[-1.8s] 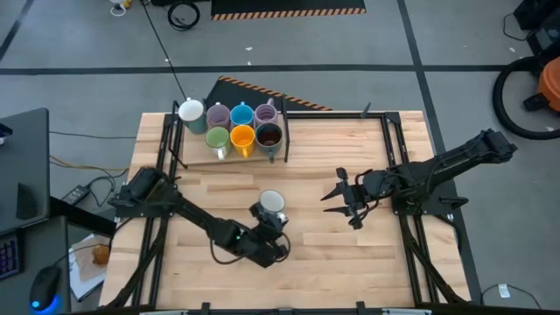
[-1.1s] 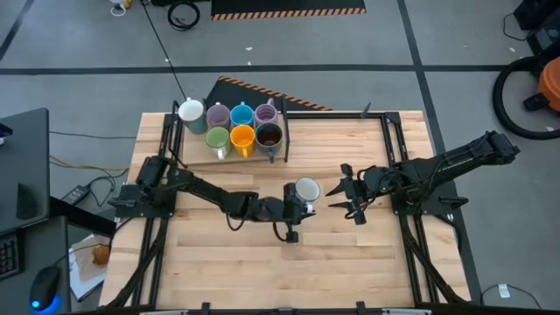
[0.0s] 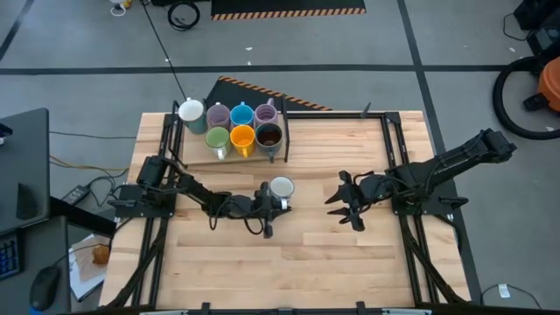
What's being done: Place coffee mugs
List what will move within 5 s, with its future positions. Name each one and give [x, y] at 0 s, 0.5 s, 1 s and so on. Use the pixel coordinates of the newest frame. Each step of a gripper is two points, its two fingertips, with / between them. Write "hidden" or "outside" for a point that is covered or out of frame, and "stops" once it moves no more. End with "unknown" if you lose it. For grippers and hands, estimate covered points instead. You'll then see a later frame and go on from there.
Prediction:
robot's left gripper: [291, 208]/[291, 209] [287, 211]/[288, 214] [282, 214]/[283, 220] [274, 216]/[277, 224] [277, 219]/[281, 226] [284, 224]/[289, 232] [290, 215]/[295, 222] [280, 214]/[285, 220] [268, 212]/[274, 218] [264, 210]/[270, 215] [264, 205]/[274, 214]

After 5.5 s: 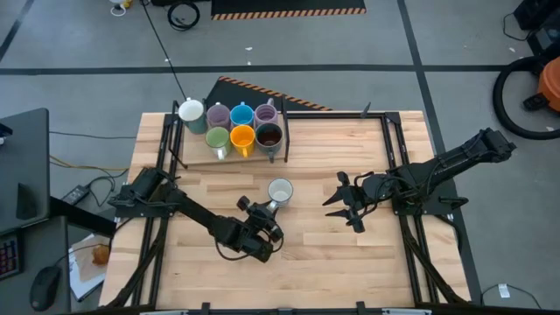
white patterned mug: [280, 192] [272, 186] [264, 181] [249, 177] [229, 174] [215, 171] [209, 170] [204, 169] [202, 165] [201, 160] [197, 154]
robot's left gripper: [272, 201]/[278, 207] [272, 203]/[274, 206] [252, 192]/[255, 194] [243, 178]/[246, 181] [219, 185]/[222, 187] [206, 179]/[210, 180] [199, 178]/[203, 179] [193, 177]/[197, 179] [196, 172]/[199, 173] [192, 168]/[196, 169] [191, 164]/[195, 165]

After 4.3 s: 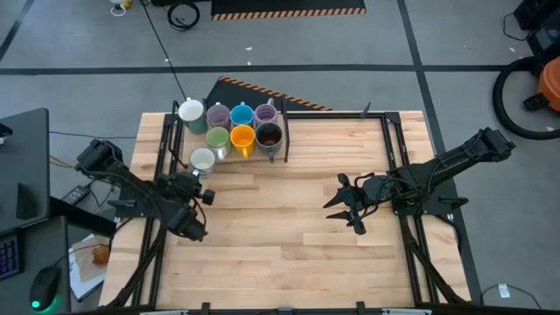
white patterned mug: [202, 163] [199, 157] [195, 150] [192, 145] [191, 144] stops
robot's left gripper: [195, 172]/[198, 173] [192, 166]/[196, 167] [188, 161]/[192, 162] [188, 155]/[192, 155] [186, 152]/[190, 152] [189, 153]/[193, 153] [188, 154]/[194, 155] [185, 156]/[195, 158] [185, 163]/[196, 166] [194, 180]/[203, 185] [250, 210]/[252, 222]

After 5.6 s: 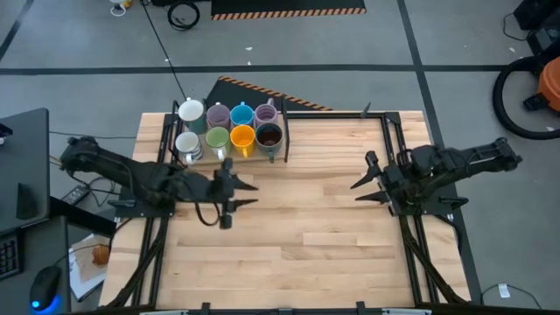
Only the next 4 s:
robot's left gripper: [259, 190]/[259, 200] [235, 178]/[235, 185] [221, 169]/[222, 175] [215, 172]/[216, 178] stops
robot's right gripper: [354, 199]/[350, 189] [360, 178]/[358, 168] [368, 171]/[367, 161] [364, 166]/[364, 157] stops

